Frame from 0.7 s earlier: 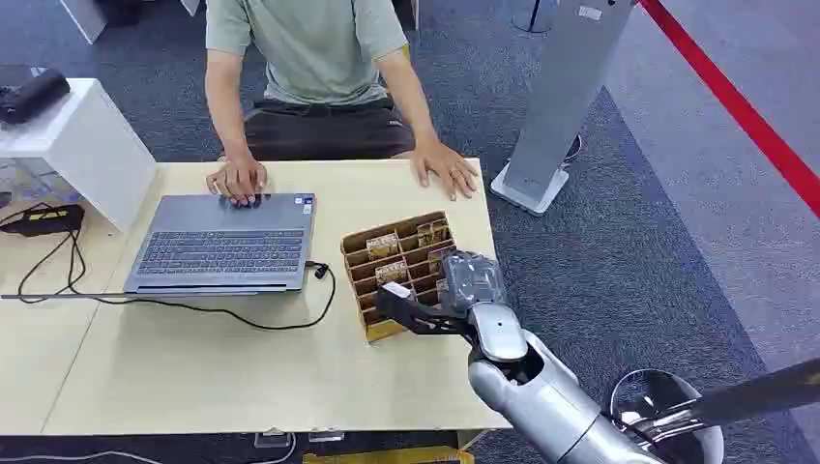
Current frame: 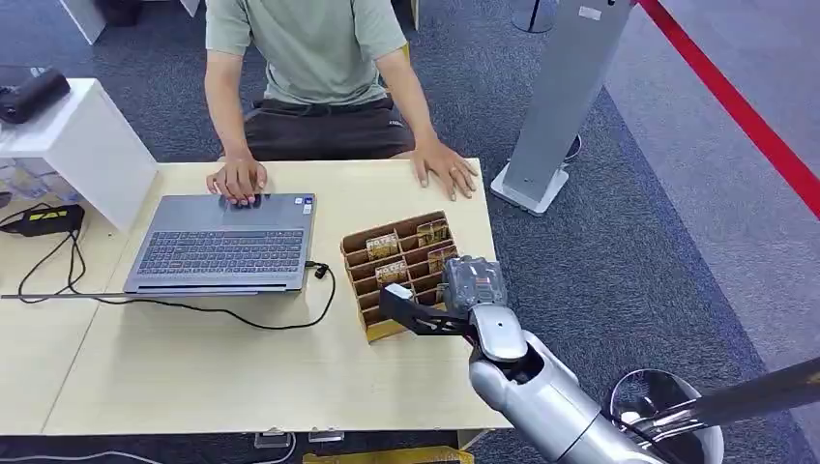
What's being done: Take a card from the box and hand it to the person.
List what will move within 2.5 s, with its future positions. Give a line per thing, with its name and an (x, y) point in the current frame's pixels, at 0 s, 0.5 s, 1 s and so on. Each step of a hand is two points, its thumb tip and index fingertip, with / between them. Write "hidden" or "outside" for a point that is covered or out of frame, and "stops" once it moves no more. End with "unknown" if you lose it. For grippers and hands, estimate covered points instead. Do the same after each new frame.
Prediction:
small gold hotel card: (451, 290) (450, 288) (443, 287) hidden (396, 185) (390, 180)
robot hand: (447, 294)/(443, 279) (446, 292)/(442, 279) (439, 291)/(434, 278) (411, 246)/(405, 228) (398, 202)/(392, 186) (399, 190)/(393, 161)
human hand on the right: (424, 185)/(454, 199) (425, 149)/(459, 156) (405, 142)/(438, 149) (392, 164)/(432, 176) (388, 170)/(416, 182) (389, 173)/(413, 180)

